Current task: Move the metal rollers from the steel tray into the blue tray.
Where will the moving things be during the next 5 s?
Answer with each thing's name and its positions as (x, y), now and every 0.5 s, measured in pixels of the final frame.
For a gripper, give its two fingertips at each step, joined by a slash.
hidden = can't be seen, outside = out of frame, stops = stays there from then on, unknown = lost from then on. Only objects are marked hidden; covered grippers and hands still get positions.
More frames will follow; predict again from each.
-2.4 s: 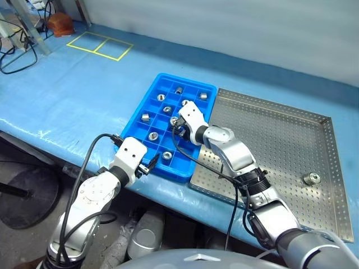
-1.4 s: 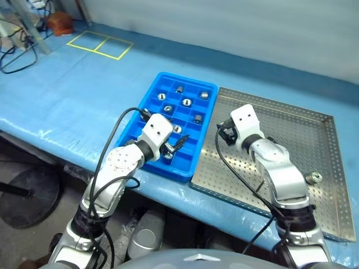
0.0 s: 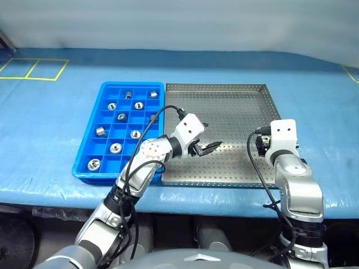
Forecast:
metal roller: (263, 141) (263, 141) (263, 141) (263, 141) (263, 141) (260, 139) (255, 136) hidden hidden hidden hidden
left gripper: (223, 142)/(208, 124) (222, 143)/(208, 126) (224, 145)/(211, 127) (225, 146)/(212, 128) (230, 144)/(216, 127) (238, 135)/(225, 117) (236, 123)/(223, 107) (226, 123)/(213, 107) (216, 123)/(203, 107) (211, 120)/(196, 104) (203, 124)/(189, 108)
right gripper: (264, 140)/(291, 139) (260, 142)/(286, 140) (267, 138)/(294, 136) (322, 128)/(349, 127) (285, 130)/(308, 126) (228, 154)/(245, 147) (212, 179)/(224, 169) (219, 186)/(233, 176) (226, 192)/(242, 184) (229, 195)/(244, 186) (230, 196)/(246, 188)

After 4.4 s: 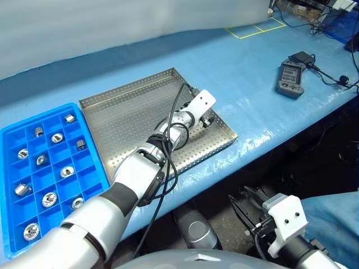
metal roller: hidden hidden hidden hidden hidden (203, 114) (193, 109) (168, 108) (156, 128) (157, 138) (160, 143)
left gripper: (212, 119)/(197, 104) (205, 124)/(190, 107) (200, 122)/(189, 109) (198, 120)/(190, 111) (198, 120)/(191, 111) (207, 117)/(198, 109) (201, 112)/(189, 105) (177, 111)/(163, 104) (164, 130)/(151, 124) (164, 141)/(151, 134) (173, 137)/(155, 125)
right gripper: (228, 194)/(244, 186) (230, 196)/(245, 187) (230, 197)/(246, 189) (231, 197)/(247, 188) (231, 194)/(246, 185) (226, 188)/(241, 179) (200, 158)/(212, 147) (180, 154)/(189, 142) (179, 155)/(187, 143) (180, 157)/(188, 145) (182, 156)/(190, 144)

